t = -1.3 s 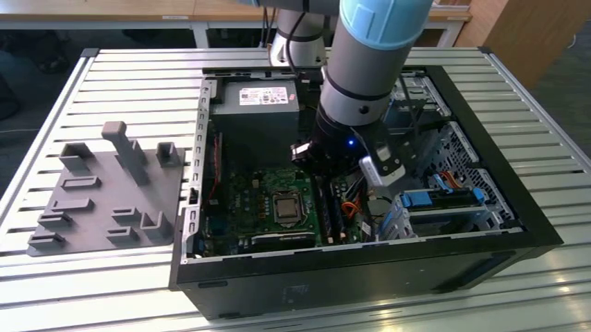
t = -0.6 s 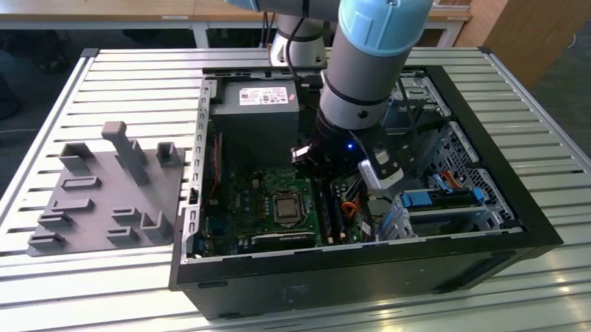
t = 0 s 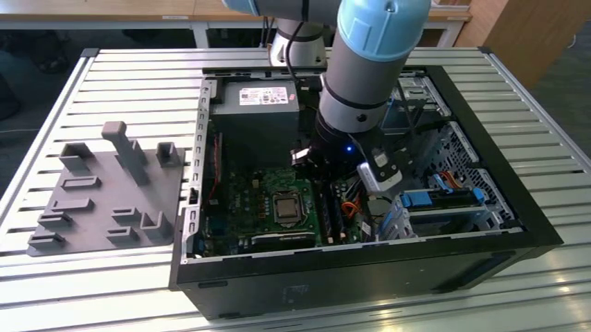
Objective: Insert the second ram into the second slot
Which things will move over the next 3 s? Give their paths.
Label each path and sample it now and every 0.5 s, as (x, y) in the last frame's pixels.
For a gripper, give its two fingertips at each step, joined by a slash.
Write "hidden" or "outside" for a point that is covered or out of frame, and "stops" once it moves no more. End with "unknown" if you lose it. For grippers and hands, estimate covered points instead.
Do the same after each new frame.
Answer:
gripper: (324, 189)/(324, 189) (324, 190)/(323, 190) (324, 190)/(323, 190) (324, 186)/(324, 186) (325, 182)/(325, 182) (327, 177)/(326, 177) (327, 174)/(327, 174)

